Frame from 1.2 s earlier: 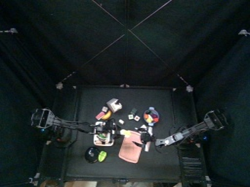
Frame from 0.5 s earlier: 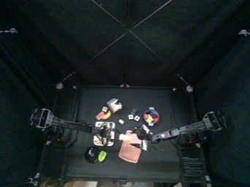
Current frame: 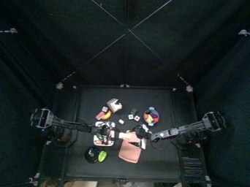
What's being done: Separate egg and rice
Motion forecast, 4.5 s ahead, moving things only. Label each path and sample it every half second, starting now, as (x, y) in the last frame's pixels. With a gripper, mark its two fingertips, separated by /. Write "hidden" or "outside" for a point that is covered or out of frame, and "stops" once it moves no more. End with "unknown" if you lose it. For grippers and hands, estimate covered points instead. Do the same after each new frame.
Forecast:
right gripper: (128, 142)/(129, 131) (126, 141)/(128, 131) (126, 142)/(127, 132) (126, 141)/(127, 132) (126, 139)/(127, 132) (126, 137)/(128, 132) (128, 136)/(130, 132) (130, 134)/(132, 131) (129, 136)/(131, 130) (126, 137)/(129, 130)

